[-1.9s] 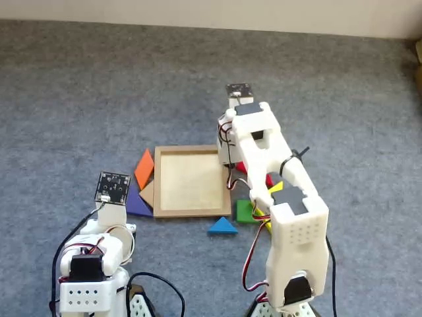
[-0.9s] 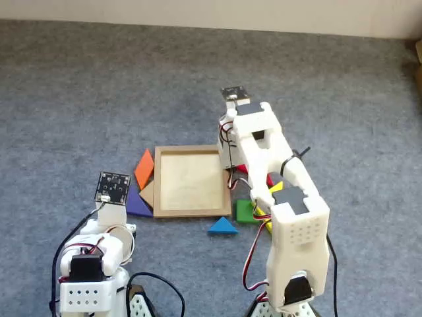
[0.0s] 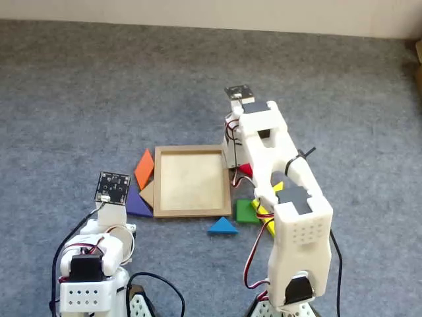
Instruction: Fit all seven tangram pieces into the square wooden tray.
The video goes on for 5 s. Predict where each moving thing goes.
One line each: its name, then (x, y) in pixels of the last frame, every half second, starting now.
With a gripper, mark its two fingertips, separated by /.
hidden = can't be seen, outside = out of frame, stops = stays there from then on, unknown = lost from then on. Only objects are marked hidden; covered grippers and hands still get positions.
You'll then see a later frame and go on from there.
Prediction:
large red triangle: (260, 166) (270, 161) (274, 160) (274, 160) (273, 162) (272, 164) (272, 167) stops
right gripper: (240, 166)/(270, 160) (244, 157)/(275, 150) (246, 150)/(278, 144) (252, 153)/(282, 150) (254, 156)/(284, 154) (255, 158)/(285, 156) (256, 161)/(286, 158) (257, 168)/(286, 162) (257, 173)/(286, 165) (256, 169)/(285, 162) (255, 165)/(284, 160)

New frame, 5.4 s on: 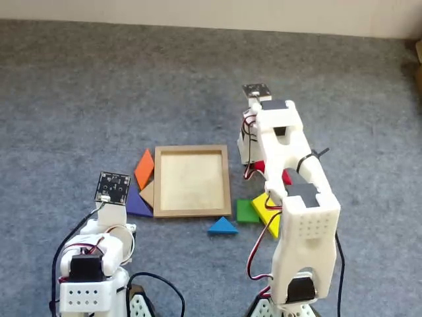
large yellow triangle: (270, 208) (270, 208) (270, 212) (269, 216) stops
right gripper: (254, 162)/(284, 158) (254, 166)/(284, 161) (253, 171)/(284, 165) (253, 174)/(285, 167) (252, 178)/(284, 169) (250, 183)/(286, 172) (250, 185)/(288, 173) (252, 186)/(290, 174) (253, 184)/(289, 173) (255, 180)/(289, 170) (256, 171)/(289, 164)

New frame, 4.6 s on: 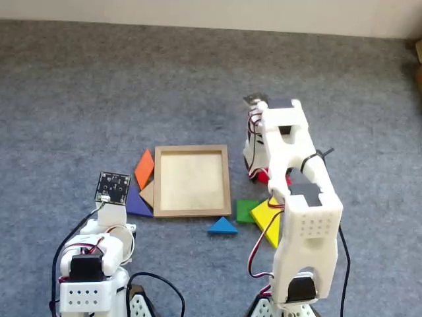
large red triangle: (274, 172) (277, 166) (272, 158) (278, 161) (285, 164) (284, 168) (284, 169) (284, 169) (284, 167) (282, 166) (281, 168)
right gripper: (255, 179)/(289, 170) (256, 168)/(289, 162) (249, 169)/(285, 160) (254, 169)/(290, 162) (259, 168)/(294, 163) (261, 167)/(295, 162) (262, 167)/(295, 163) (262, 165)/(295, 162) (265, 160)/(297, 157) (265, 159)/(296, 155) (261, 164)/(292, 159)

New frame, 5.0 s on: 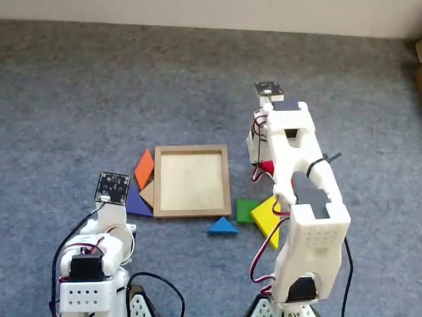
large red triangle: (281, 168) (282, 168) (280, 167) (275, 166) (272, 166) (245, 158) (228, 169) (223, 181) (222, 182) (215, 181) (213, 180)
right gripper: (261, 164)/(292, 159) (258, 166)/(289, 161) (260, 166)/(286, 162) (265, 165)/(280, 163) (266, 163)/(276, 162) (239, 158)/(249, 156) (222, 168)/(232, 166) (218, 181)/(228, 178) (216, 183)/(230, 178) (205, 189)/(224, 180) (204, 188)/(224, 177)

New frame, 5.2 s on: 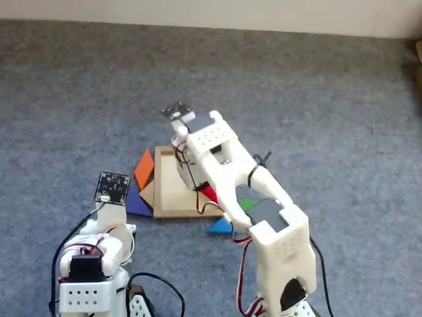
large yellow triangle: hidden hidden (269, 217) (269, 217) (269, 217) (268, 217) (268, 216) (274, 213) (285, 208) (295, 203) (300, 200)
right gripper: (204, 187)/(224, 176) (214, 175)/(236, 165) (232, 170)/(256, 162) (250, 189)/(276, 183) (249, 213)/(276, 207) (250, 215)/(277, 208) (255, 213)/(280, 207) (264, 209)/(283, 206) (279, 206)/(292, 205) (291, 202)/(301, 202) (296, 200)/(305, 201)

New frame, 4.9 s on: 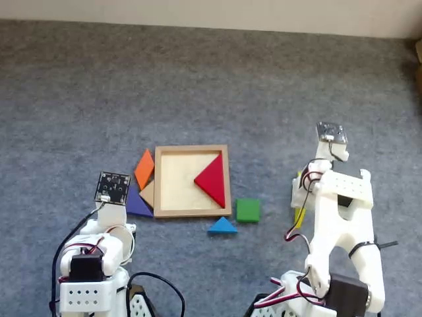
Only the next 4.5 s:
large yellow triangle: (301, 201) (299, 199) (289, 184) (255, 148) (212, 142) (187, 153) (185, 163) (189, 162) (192, 160) (193, 159)
right gripper: (296, 200)/(305, 201) (294, 199)/(303, 200) (286, 185)/(295, 183) (253, 152)/(260, 146) (213, 147)/(216, 138) (195, 158)/(195, 149) (191, 167)/(191, 159) (195, 166)/(196, 158) (198, 165)/(201, 151) (198, 164)/(202, 147)

